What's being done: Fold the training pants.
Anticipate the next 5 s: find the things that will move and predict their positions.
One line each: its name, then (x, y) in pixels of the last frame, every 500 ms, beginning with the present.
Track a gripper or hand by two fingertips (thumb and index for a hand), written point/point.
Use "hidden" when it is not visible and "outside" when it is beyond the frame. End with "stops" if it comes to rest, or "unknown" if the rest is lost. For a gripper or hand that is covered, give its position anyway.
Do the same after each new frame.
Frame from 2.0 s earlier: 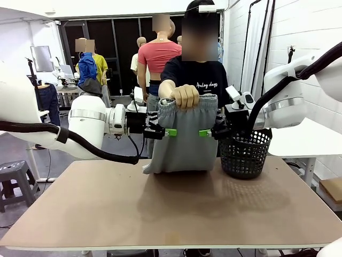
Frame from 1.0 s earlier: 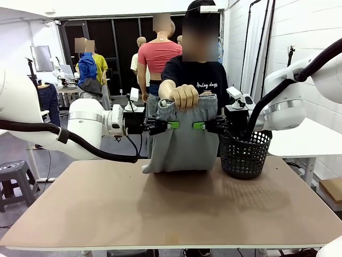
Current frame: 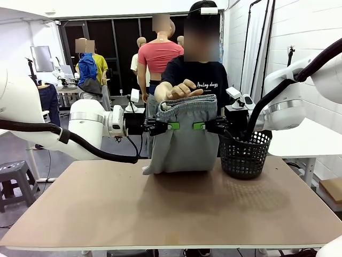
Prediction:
hand on the left: (203, 92)/(196, 87) (177, 125)/(172, 128) (164, 145)/(159, 153) (166, 148)/(161, 157) (162, 155)/(157, 163) (159, 154)/(156, 162) (160, 152)/(158, 160) (161, 135)/(160, 144) (162, 118)/(162, 127) (164, 101)/(164, 111) (164, 104)/(164, 112)
hand on the right: outside outside outside outside (210, 151)/(213, 158) (210, 149)/(213, 156) (209, 146)/(212, 154) (210, 132)/(211, 140) (211, 118)/(211, 125) (211, 104)/(210, 111) (211, 105)/(210, 112)

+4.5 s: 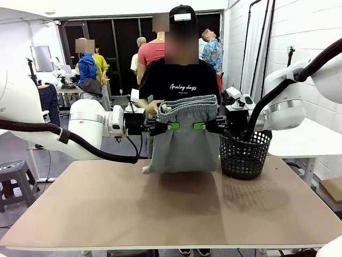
gray training pants: (185, 136) (185, 138) (185, 141) (185, 143) (185, 143) (185, 143) (185, 144) (184, 146) (184, 148) stops
hand on the left: (164, 101)/(164, 111) (164, 104)/(164, 112) (165, 107)/(164, 114) (165, 109)/(164, 116) (165, 104)/(166, 109) (166, 102)/(169, 103) (166, 101)/(170, 100) (164, 99)/(166, 101) (162, 98)/(163, 102) stops
hand on the right: (211, 104)/(210, 111) (211, 105)/(210, 112) (211, 105)/(210, 112) (211, 105)/(209, 112) (211, 101)/(209, 106) (211, 99)/(209, 102) (211, 98)/(209, 100) (208, 97)/(209, 99) (205, 95)/(209, 99) (194, 97)/(189, 92) (189, 102)/(186, 104)

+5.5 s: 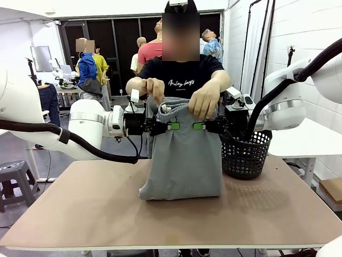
hand on the left: (160, 99)/(160, 104) (174, 99)/(178, 96) (176, 99)/(177, 97) (169, 99)/(169, 100) (183, 100)/(190, 93) (187, 104)/(194, 100) (187, 105)/(192, 109) stops
hand on the right: (194, 107)/(190, 114) (192, 105)/(187, 113) (192, 105)/(187, 113) (192, 105)/(187, 113) (192, 105)/(186, 112) (193, 105)/(188, 111) (207, 91)/(207, 91) (218, 93)/(221, 90) (215, 111)/(217, 115) outside outside

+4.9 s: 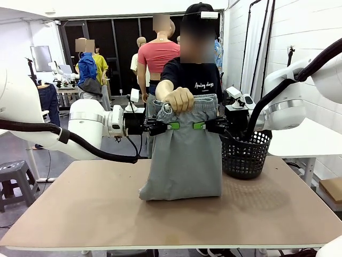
robot's left gripper: (180, 125)/(180, 125) (180, 125)/(180, 125) (180, 125)/(180, 125) (179, 125)/(180, 125) (178, 128)/(179, 122) (175, 130)/(176, 120) (174, 131)/(175, 120) (171, 133)/(171, 121) (169, 130)/(165, 118) (167, 128)/(161, 116) (166, 126)/(158, 114)
robot's right gripper: (193, 125)/(193, 126) (193, 125)/(193, 126) (193, 125)/(193, 126) (193, 125)/(193, 126) (193, 123)/(195, 128) (194, 121)/(199, 130) (195, 121)/(200, 130) (199, 121)/(203, 130) (207, 119)/(208, 129) (210, 116)/(209, 126) (211, 116)/(209, 127)

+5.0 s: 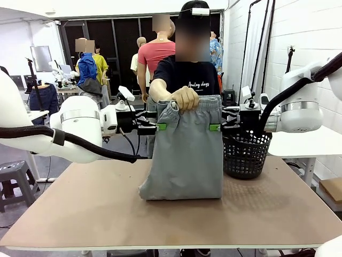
robot's left gripper: (166, 126)/(158, 114) (171, 131)/(167, 118) (172, 132)/(170, 119) (173, 134)/(171, 122) (175, 136)/(174, 125) (180, 136)/(180, 125) (184, 134)/(183, 125) (185, 132)/(184, 127) (185, 131)/(184, 131) stops
robot's right gripper: (211, 116)/(209, 127) (208, 116)/(207, 126) (205, 123)/(208, 132) (207, 125)/(210, 133) (203, 122)/(206, 131) (196, 124)/(199, 133) (193, 123)/(195, 132) (191, 127)/(192, 130) (191, 130)/(191, 131) stops

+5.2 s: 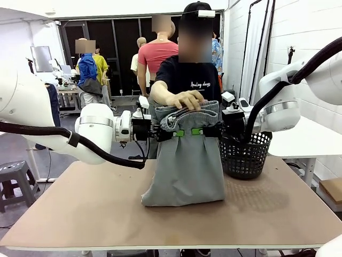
gray training pants: (187, 156) (187, 156) (187, 156) (187, 156) (187, 156) (187, 156) (187, 156) (185, 153) (181, 146) stops
black perforated basket: (244, 153) (244, 153) (244, 153) (244, 153) (244, 153) (244, 153) (244, 153) (242, 149) (236, 141) (245, 127) (253, 116)
hand on the left: (197, 103)/(204, 101) (206, 88)/(213, 90) outside outside outside outside (164, 152)/(160, 160) (161, 150)/(158, 159) (158, 147)/(155, 155) outside outside
robot's left gripper: (184, 132)/(184, 132) (184, 132)/(184, 132) (184, 132)/(184, 132) (184, 132)/(184, 132) (184, 132)/(184, 132) (184, 132)/(184, 132) (184, 132)/(184, 132) (182, 130)/(182, 130) (177, 120)/(177, 120) (175, 118)/(174, 117) (174, 119)/(174, 119)
robot's right gripper: (191, 131)/(191, 132) (191, 131)/(191, 132) (191, 131)/(191, 132) (191, 131)/(191, 132) (191, 131)/(191, 132) (191, 131)/(191, 132) (191, 131)/(191, 132) (189, 129)/(190, 130) (185, 119)/(185, 119) (183, 116)/(184, 117) (182, 117)/(183, 117)

